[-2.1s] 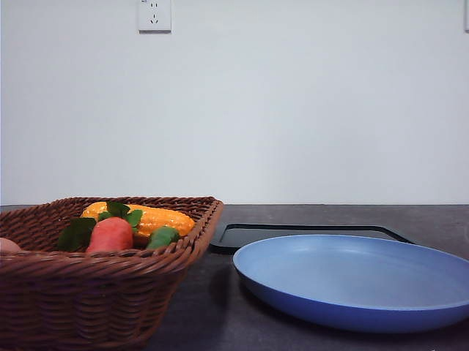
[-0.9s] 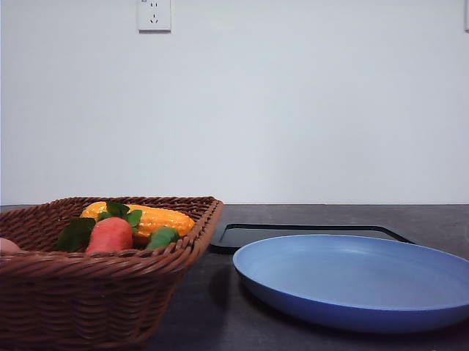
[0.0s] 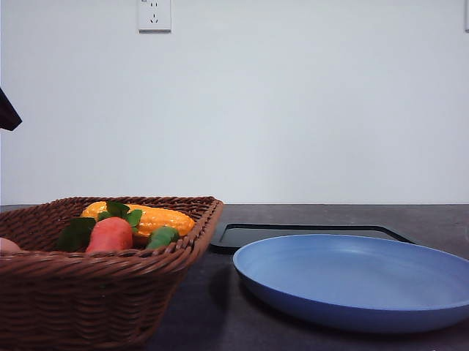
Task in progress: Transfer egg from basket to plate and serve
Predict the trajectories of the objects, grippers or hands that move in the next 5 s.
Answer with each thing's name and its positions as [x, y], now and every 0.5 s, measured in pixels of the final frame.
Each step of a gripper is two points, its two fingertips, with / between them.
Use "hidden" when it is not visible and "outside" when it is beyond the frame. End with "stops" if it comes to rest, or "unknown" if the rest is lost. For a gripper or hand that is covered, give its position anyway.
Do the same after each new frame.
brown egg: [0, 255] [0, 255] [0, 255] [0, 255] [0, 255] [1, 256] [2, 257] hidden hidden [128, 116] [184, 120]
blue plate: [360, 283] [360, 283] [360, 283] [367, 254] [375, 223] [380, 203] [380, 203] [380, 203] [380, 203] [360, 177] [322, 168]
robot's left gripper: [20, 125]/[24, 122] [11, 135]/[35, 112] [11, 135]/[35, 112] [7, 142]/[42, 106] outside/[8, 133] outside/[24, 234] outside/[36, 273] outside/[16, 285] outside/[11, 281] [135, 124]/[145, 122] [232, 70]/[243, 65]
robot's right gripper: outside [449, 247]/outside [437, 275]/[437, 275] [439, 237]/[439, 237] [454, 182]/[454, 182] [457, 181]/[457, 181] [457, 181]/[457, 181] [457, 180]/[457, 180] [457, 180]/[457, 180] [437, 168]/[437, 168] [380, 148]/[380, 148]

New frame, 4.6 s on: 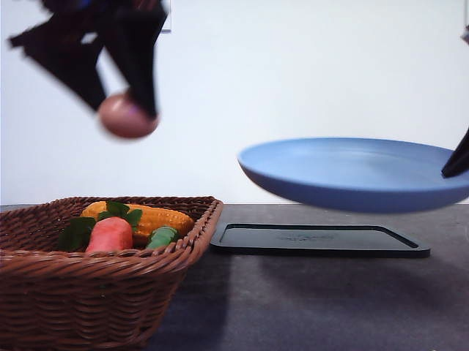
brown egg: [128, 116] [192, 121] [249, 127] [261, 142] [338, 164] [312, 197] [294, 216] stops
blue plate: [359, 175] [316, 167] [279, 161] [285, 171] [308, 183] [313, 207] [314, 228] stops
robot's left gripper: [135, 124]/[145, 122] [232, 70]/[243, 65] [252, 136]/[263, 134] [239, 157]/[279, 150] [161, 38]/[194, 26] outside outside outside outside [15, 68]/[15, 68] outside
robot's right gripper: [437, 168]/[437, 168] [380, 148]/[380, 148] [362, 161]/[362, 161] [365, 165]/[365, 165] [378, 176]/[378, 176] [364, 198]/[364, 198] [363, 226]/[365, 228] [365, 214]/[378, 223] [377, 123]/[378, 124] [390, 85]/[390, 85] [416, 99]/[416, 99]

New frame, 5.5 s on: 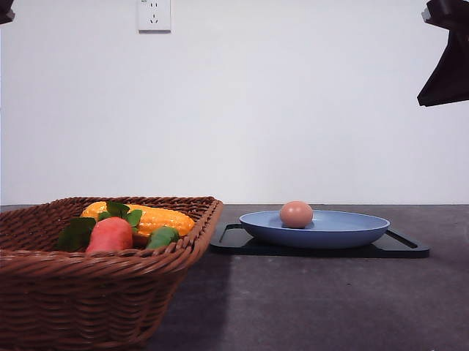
robot's left gripper: [1, 112]/[1, 112] outside outside outside stops
robot's right gripper: [413, 94]/[413, 94] [413, 94]/[413, 94] [413, 94]/[413, 94] [413, 94]/[413, 94] [413, 94]/[413, 94] [427, 79]/[427, 79] outside outside stops

